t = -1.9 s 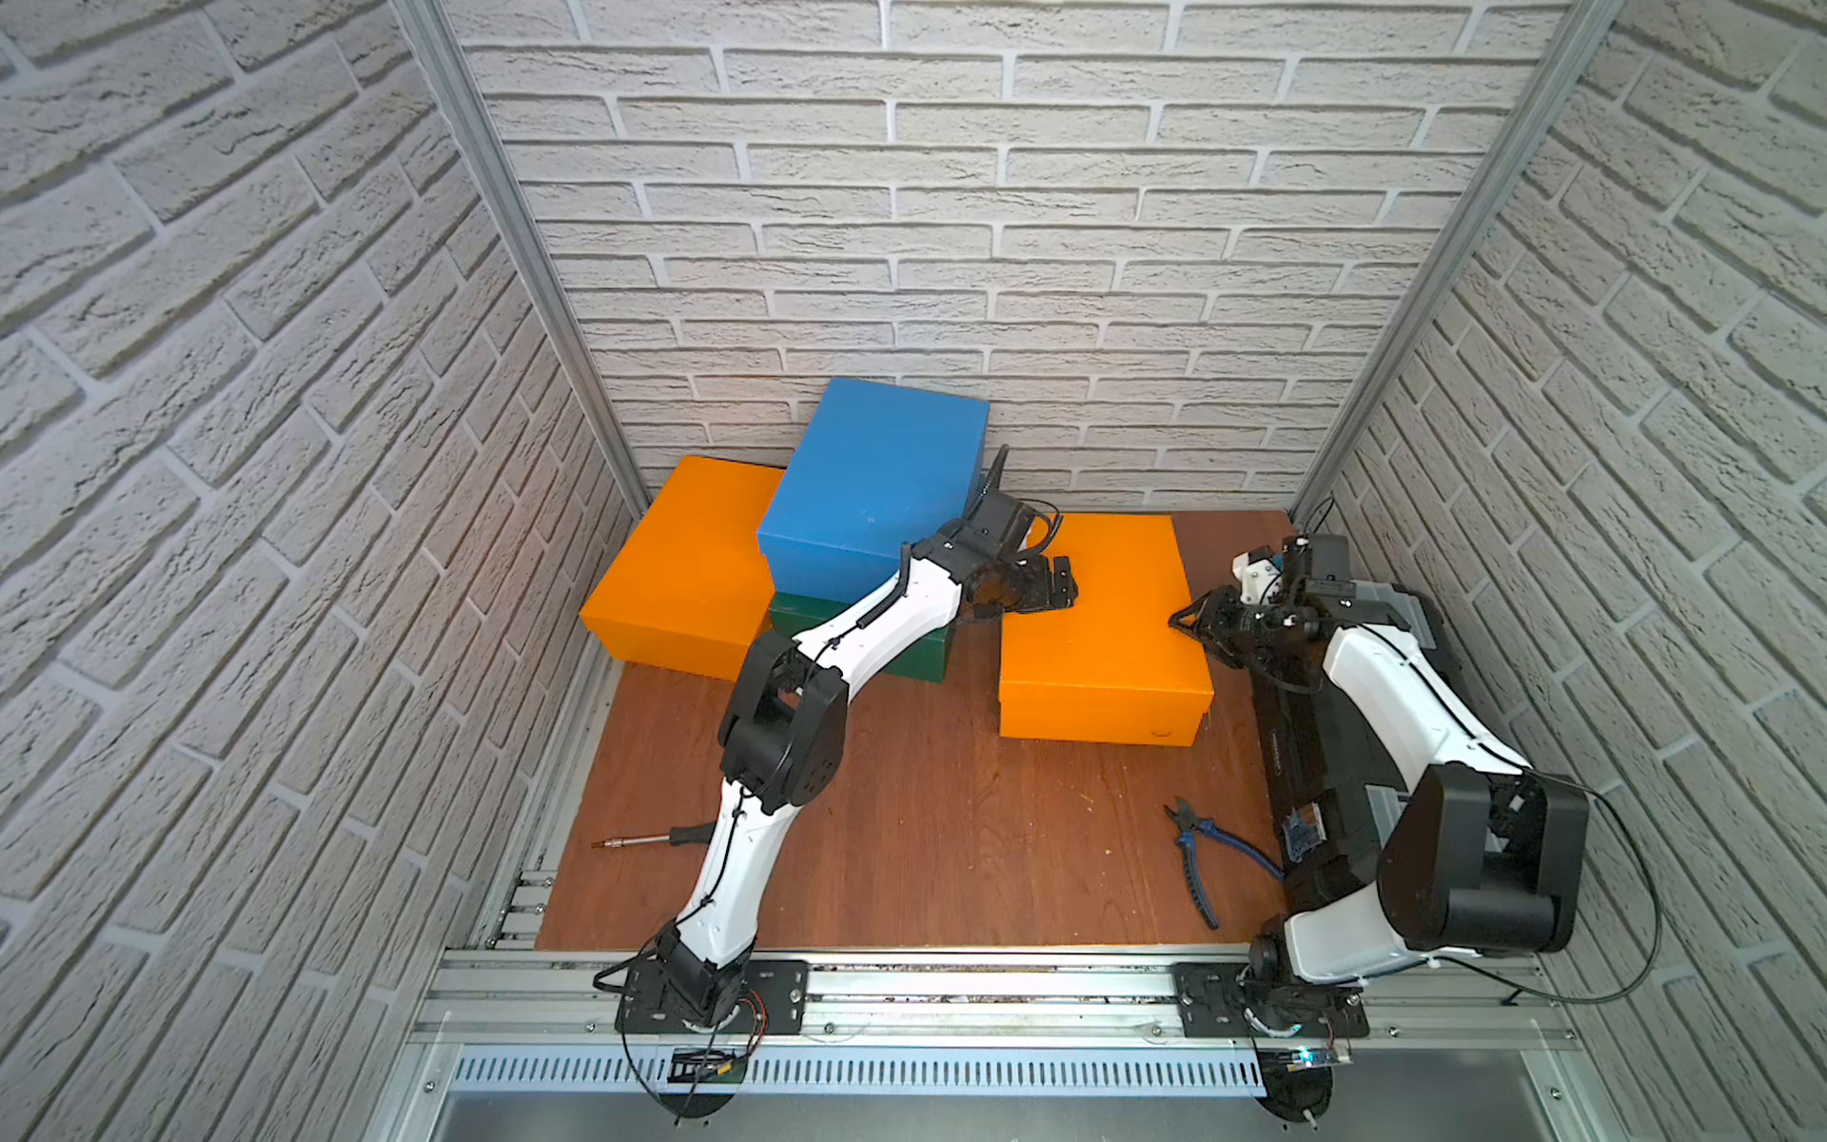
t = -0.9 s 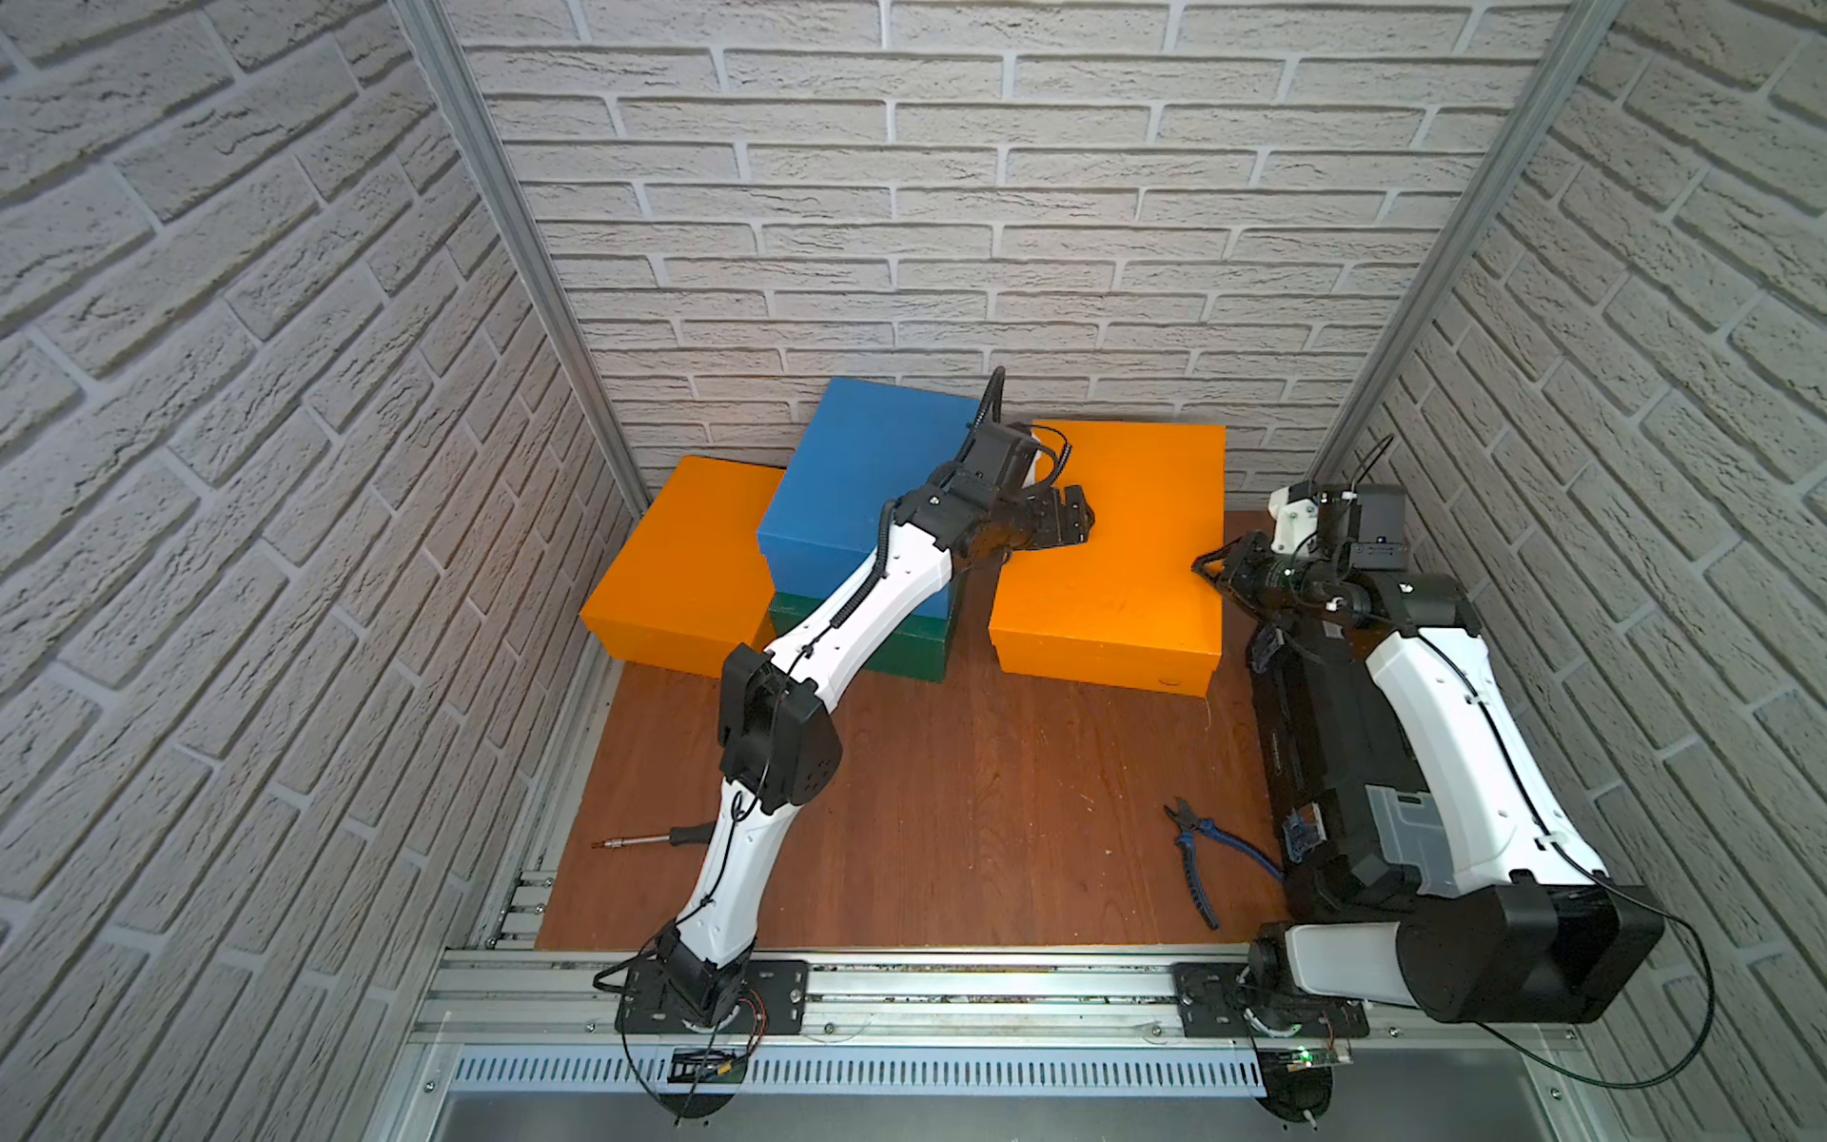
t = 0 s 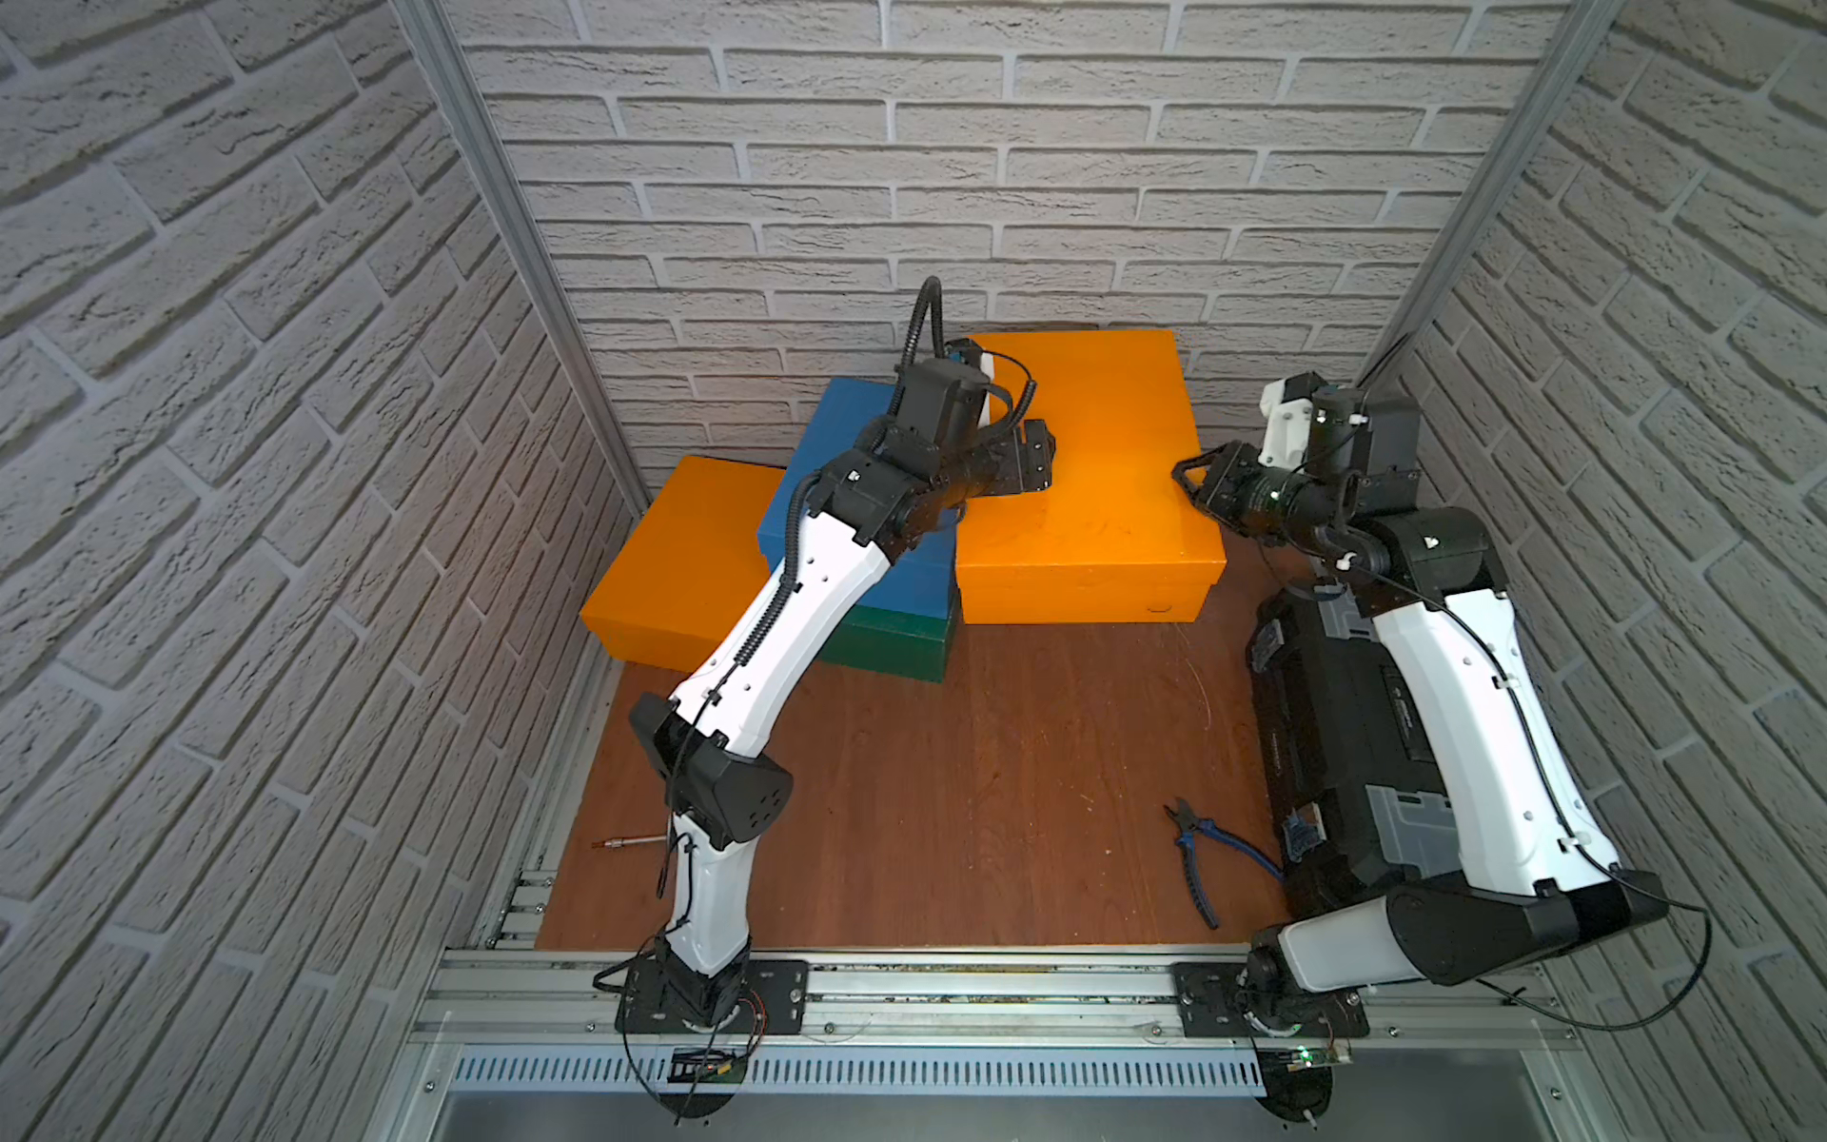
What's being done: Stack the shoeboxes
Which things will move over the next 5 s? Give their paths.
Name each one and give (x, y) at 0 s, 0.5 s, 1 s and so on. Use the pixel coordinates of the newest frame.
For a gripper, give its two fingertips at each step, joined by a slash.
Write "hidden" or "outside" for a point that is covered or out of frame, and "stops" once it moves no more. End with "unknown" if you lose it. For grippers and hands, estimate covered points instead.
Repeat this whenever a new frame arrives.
orange shoebox: (1088, 480) (957, 464) (869, 456) (846, 468) (837, 480) (833, 485) (833, 485) (833, 485) (847, 488) (862, 488) (874, 488)
robot's left gripper: (994, 456)/(1066, 449) (856, 406)/(927, 391) (769, 410)/(830, 382) (755, 441)/(809, 409) (709, 403)/(766, 367) (678, 465)/(732, 422) (668, 553)/(692, 512) (696, 554)/(701, 544) (741, 550)/(745, 543) (760, 565)/(764, 559) (770, 585)/(774, 580)
robot's right gripper: (1171, 472)/(1186, 481) (1031, 412)/(1044, 419) (937, 432)/(954, 444) (918, 448)/(945, 464) (952, 439)/(976, 453) (938, 510)/(952, 513) (984, 578)/(991, 579) (994, 580)/(1000, 582) (984, 585)/(990, 587) (985, 585)/(990, 588) (1000, 593)/(1002, 593)

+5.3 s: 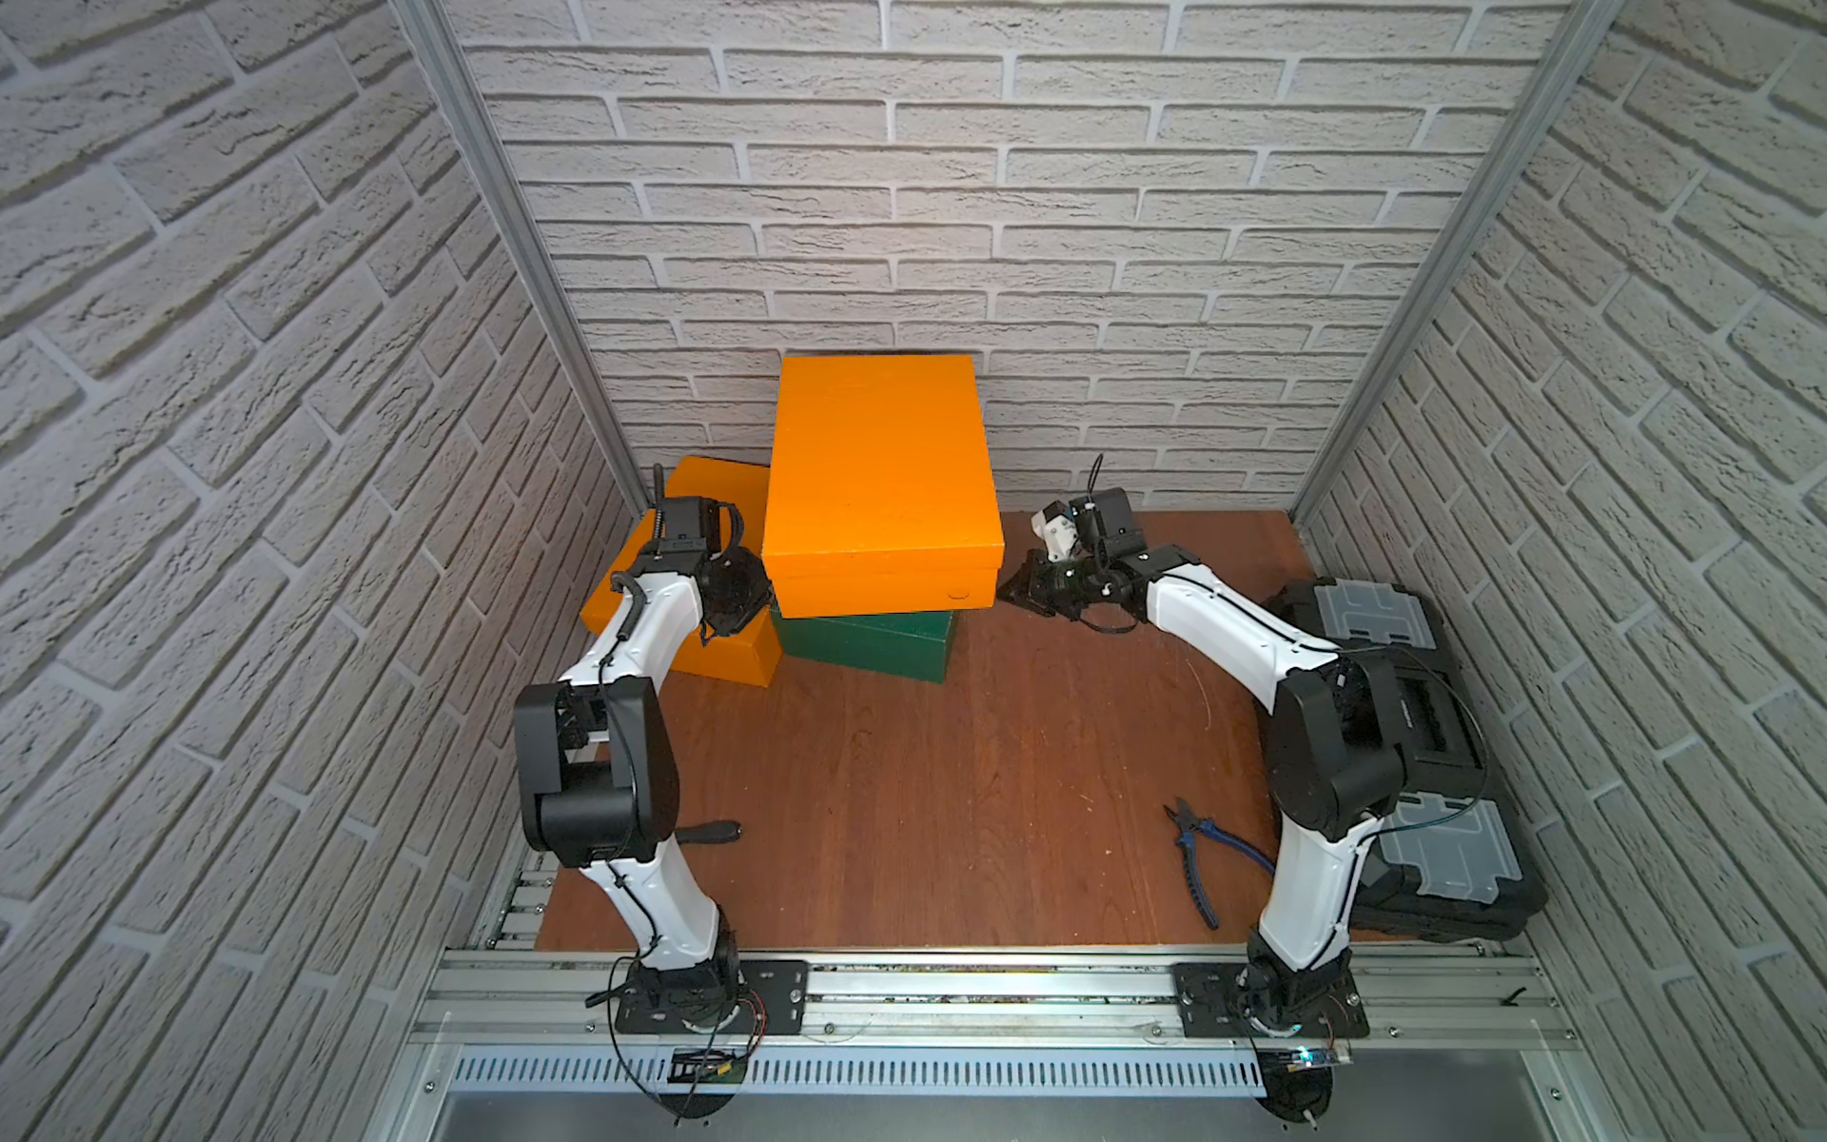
orange shoebox: (882, 488) (897, 486) (906, 485) (908, 485) (920, 487) (934, 490) (931, 491) (913, 492) (882, 494) stops
robot's left gripper: (764, 597)/(767, 593) (782, 599)/(786, 595) (801, 604)/(804, 600) (791, 611)/(792, 610) (823, 597)/(824, 596) (848, 596)/(849, 595) (769, 612)/(770, 611) (761, 601)/(762, 600) (769, 601)/(770, 601) (764, 620)/(765, 619) (772, 622)/(773, 621)
robot's right gripper: (1001, 592)/(1002, 593) (1008, 593)/(1009, 594) (1011, 586)/(1012, 587) (1010, 586)/(1012, 587) (1010, 587)/(1012, 588) (1014, 592)/(1015, 592) (1031, 595)/(1032, 595) (1047, 528)/(1047, 528) (1005, 600)/(1005, 601) (1019, 594)/(1019, 594) (1017, 591)/(1017, 591)

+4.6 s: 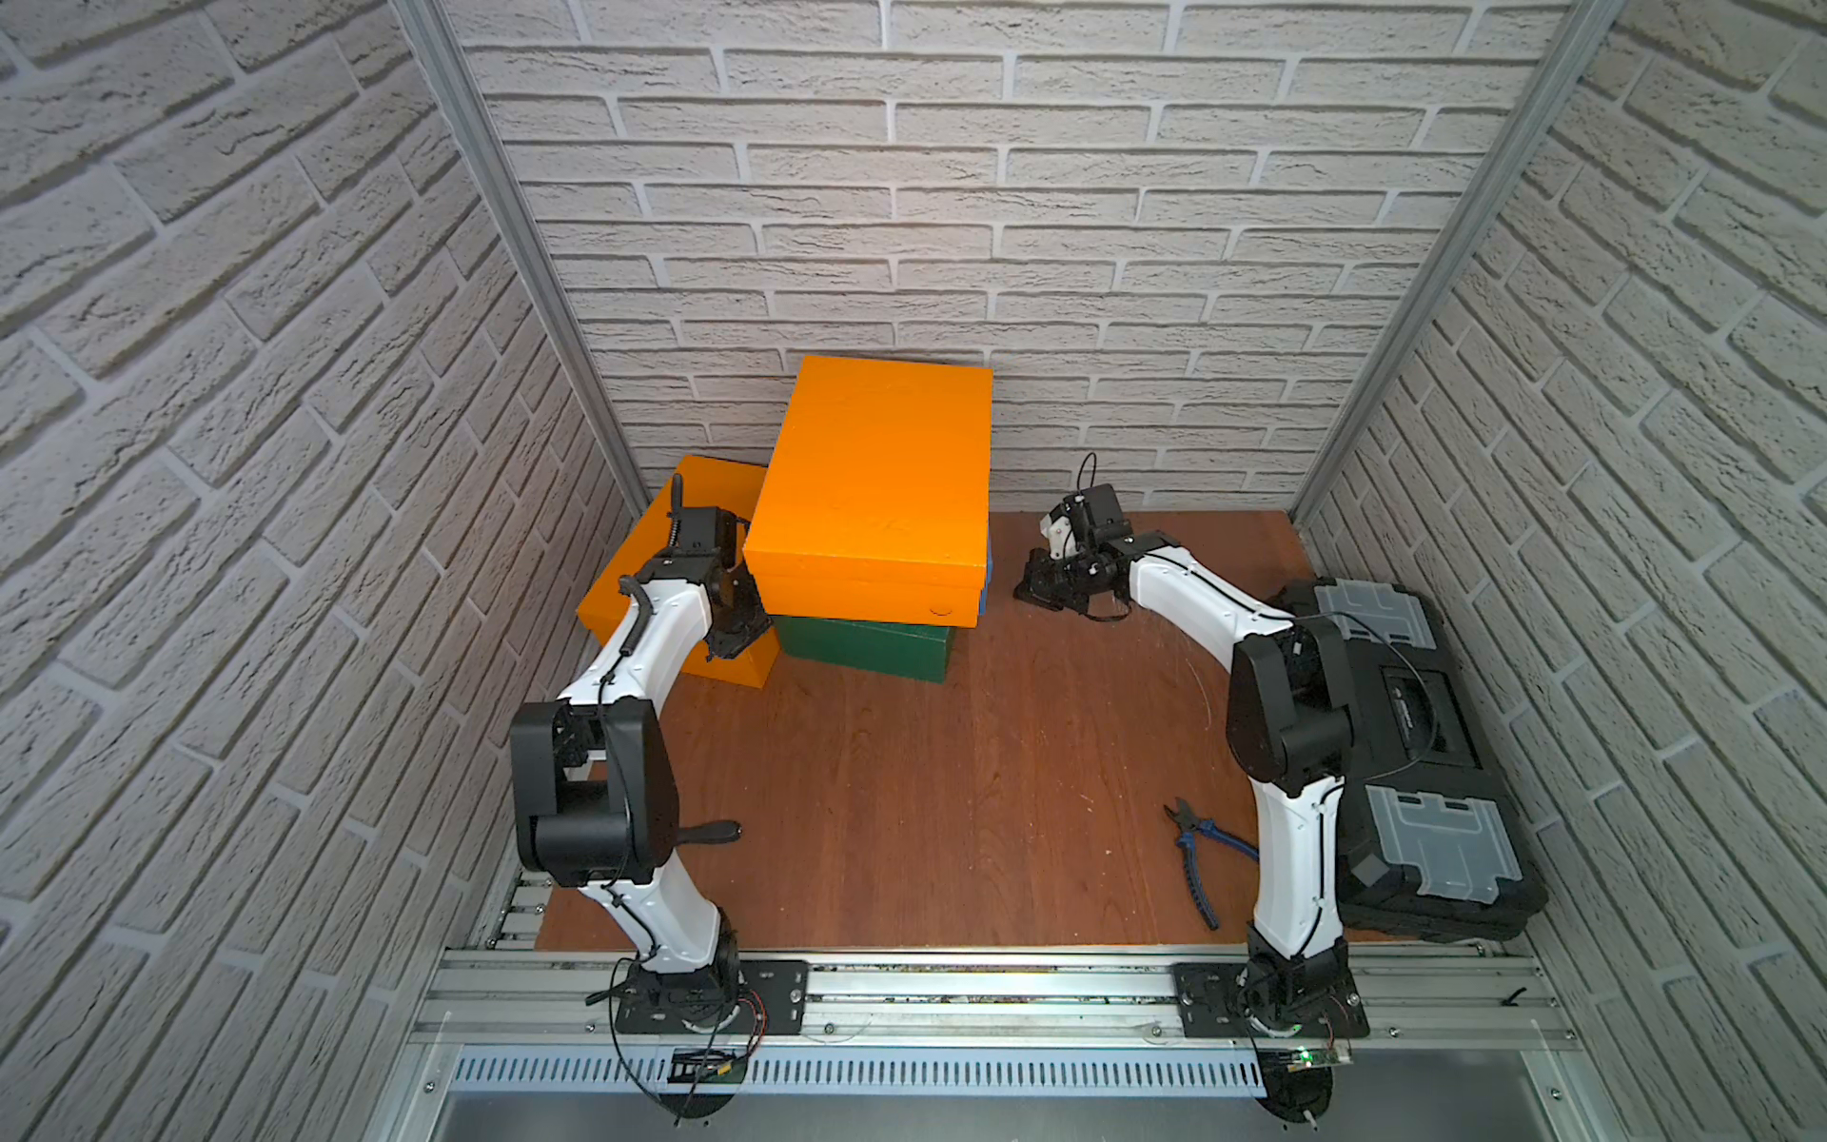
orange shoebox: (876, 494) (876, 494) (876, 494) (876, 494) (876, 494) (886, 494) (905, 494) (954, 489) (966, 505) stops
blue shoebox: (885, 517) (885, 517) (885, 517) (885, 517) (885, 517) hidden hidden (942, 515) (948, 526) (951, 531) hidden
green shoebox: (876, 580) (876, 580) (876, 580) (876, 580) (876, 580) (886, 580) (894, 580) (937, 575) (945, 590) stops
robot's left gripper: (762, 624)/(762, 623) (774, 620)/(775, 620) (764, 617)/(774, 606) (756, 615)/(761, 608) (764, 593)/(768, 584) (784, 596)/(789, 588) (796, 602)/(801, 594) (849, 610)/(853, 604) (863, 633)/(867, 627) (831, 653)/(835, 646) (851, 608)/(856, 601)
robot's right gripper: (1019, 593)/(1019, 593) (1017, 593)/(1018, 593) (1017, 592)/(1018, 592) (1019, 592)/(1019, 592) (1019, 589)/(1019, 589) (1019, 586)/(1019, 586) (1030, 587)/(1030, 587) (1026, 616)/(1026, 616) (1045, 634)/(1045, 634) (1082, 618)/(1082, 619) (1056, 570)/(1056, 570)

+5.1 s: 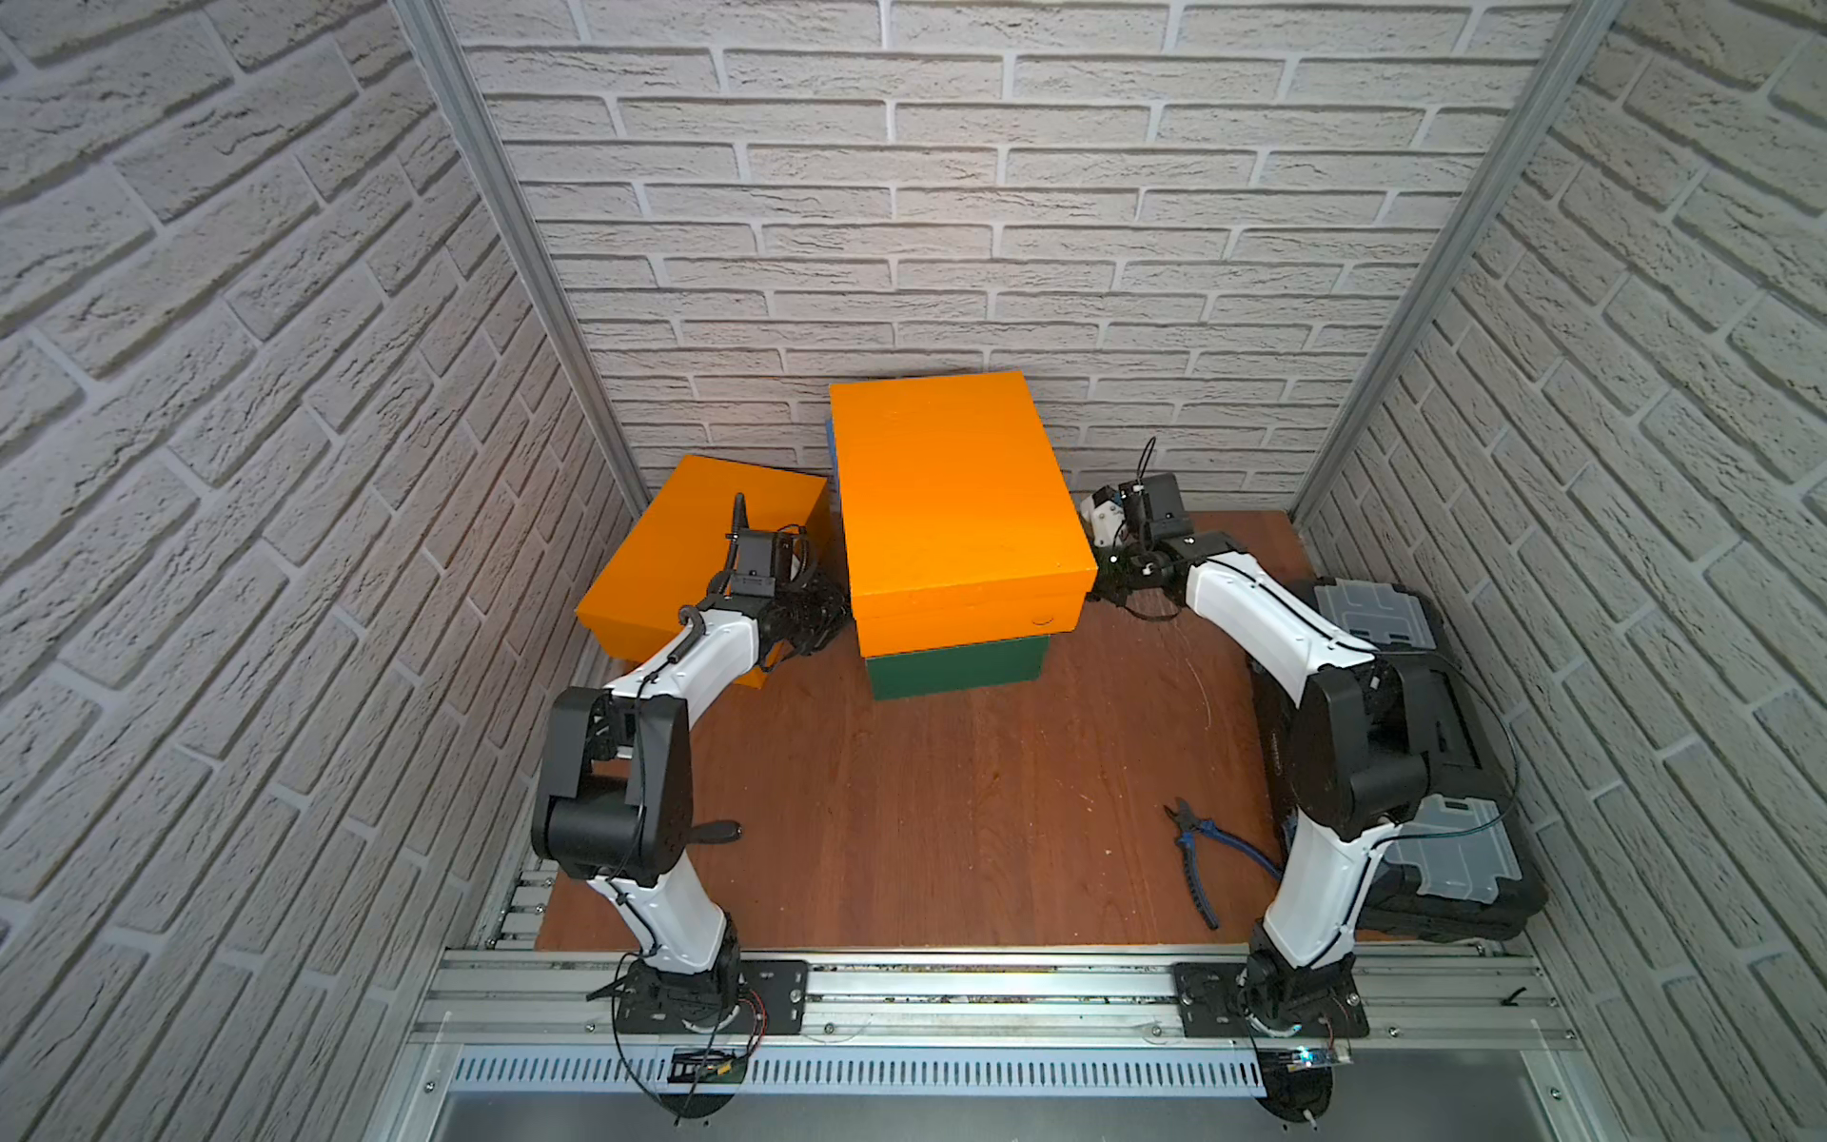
robot's left gripper: (855, 612)/(859, 605) (858, 614)/(863, 607) (854, 623)/(859, 616) (856, 627)/(862, 620) (856, 633)/(862, 626) (855, 630)/(861, 622) (855, 630)/(861, 623) (844, 629)/(849, 621) (800, 575)/(806, 566) (836, 552)/(843, 544) (839, 523)/(845, 514)
robot's right gripper: (1050, 576)/(1051, 577) (1052, 599)/(1052, 599) (1048, 605)/(1048, 605) (1049, 607)/(1050, 607) (1052, 611)/(1053, 612) (1050, 611)/(1051, 611) (1048, 605)/(1049, 606) (1055, 603)/(1056, 604) (1096, 559)/(1099, 560) (1056, 525)/(1059, 526) (1049, 497)/(1052, 498)

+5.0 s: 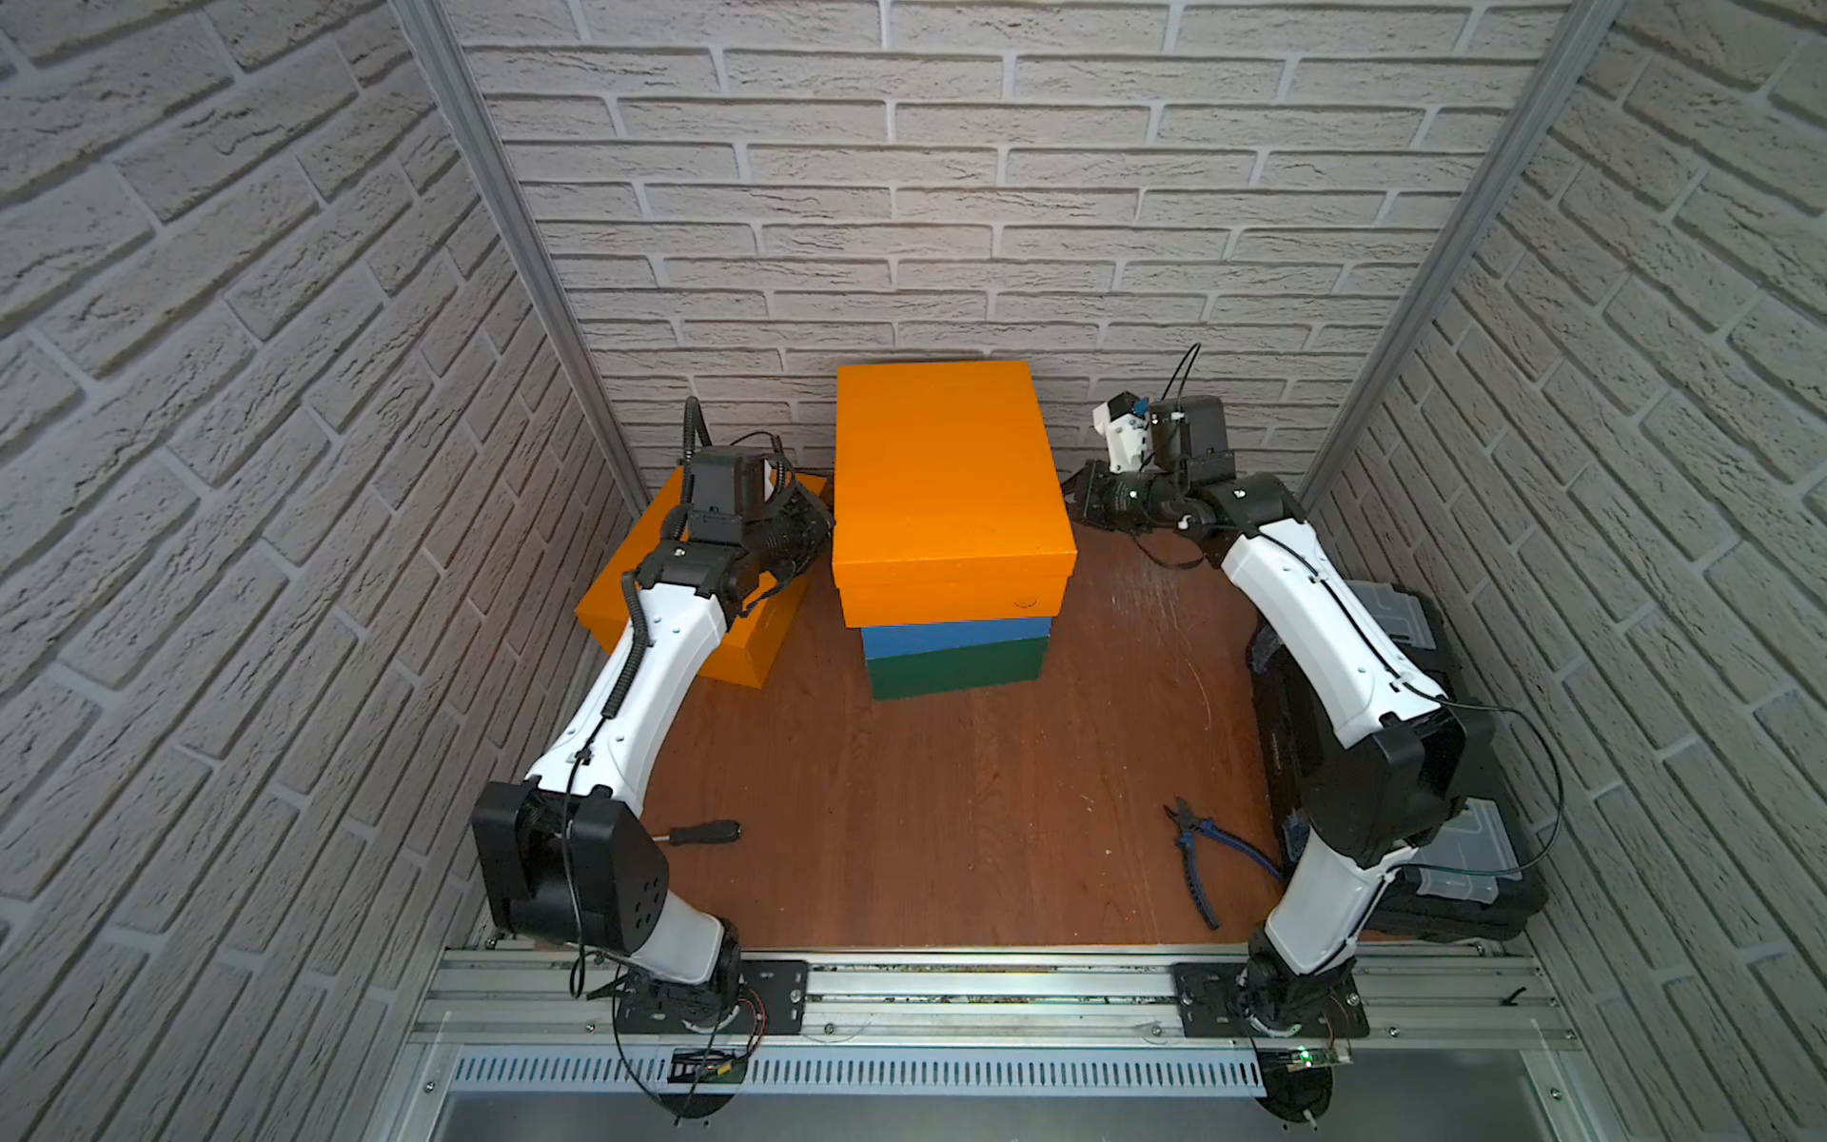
robot's left gripper: (839, 523)/(845, 514) (842, 508)/(849, 499) (844, 505)/(850, 496) (846, 504)/(853, 496) (836, 527)/(844, 515) (796, 545)/(803, 533) (797, 545)/(805, 533) (845, 550)/(852, 540) stops

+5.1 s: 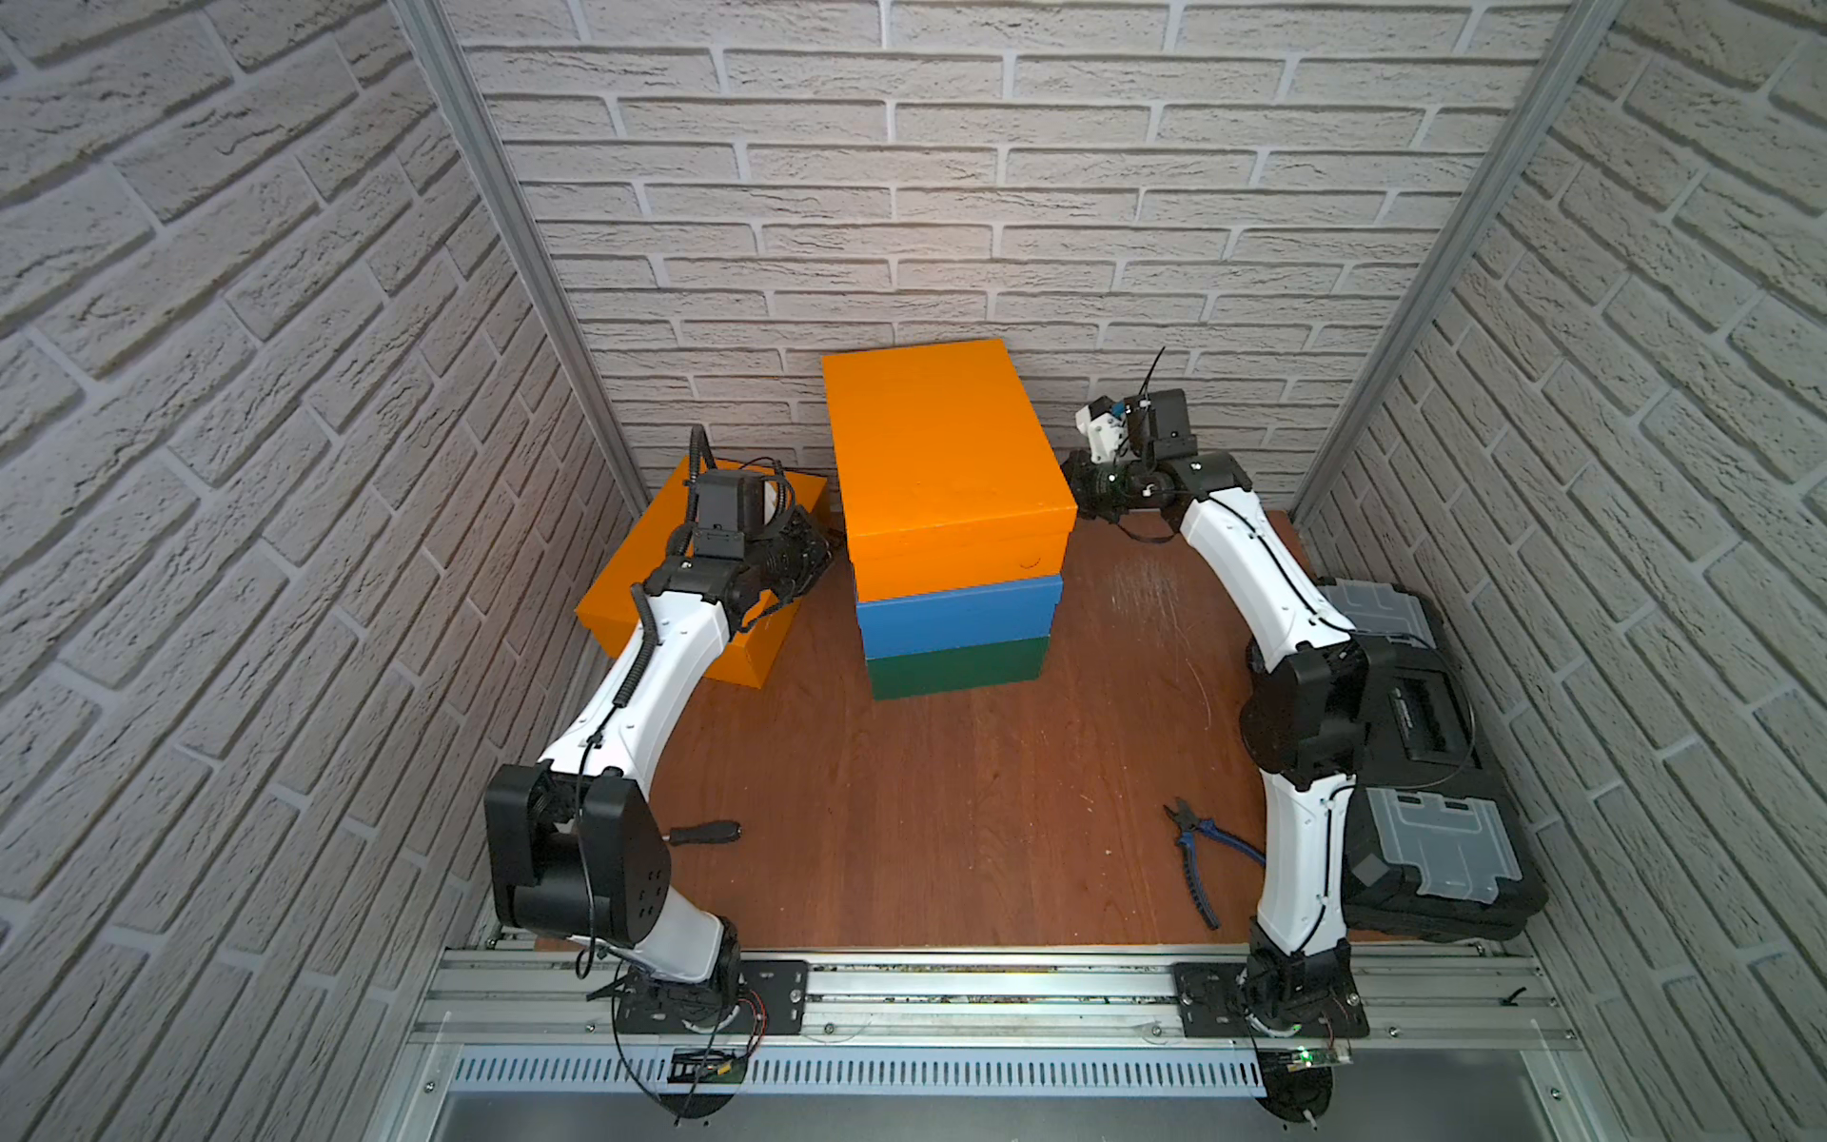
orange shoebox: (942, 474) (942, 474) (942, 474) (939, 474) (942, 474) (942, 474) (942, 474) (956, 474) (1009, 480) (1036, 480) (1036, 480)
blue shoebox: (951, 540) (951, 540) (951, 540) (951, 540) (951, 540) (951, 540) (951, 540) (962, 542) (1008, 549) (1033, 551) (1033, 551)
green shoebox: (948, 597) (948, 597) (948, 597) (948, 597) (948, 597) (948, 597) (948, 597) (960, 599) (1003, 603) (1028, 608) (1028, 608)
robot's left gripper: (839, 547)/(847, 537) (841, 548)/(849, 538) (840, 549)/(847, 539) (837, 548)/(844, 538) (798, 549)/(805, 538) (776, 600)/(783, 590) (842, 628)/(848, 620) (869, 650)/(875, 643) (913, 651)/(919, 644) (887, 600)/(894, 594) (692, 593)/(702, 587)
robot's right gripper: (1036, 490)/(1041, 492) (1040, 498)/(1045, 500) (1044, 494)/(1049, 496) (1043, 500)/(1048, 502) (1070, 508)/(1076, 511) (1079, 570)/(1084, 574) (1056, 618)/(1060, 621) (1046, 647)/(1049, 651) (1096, 651)/(1099, 655) (1175, 640)/(1180, 643) (1211, 607)/(1217, 608)

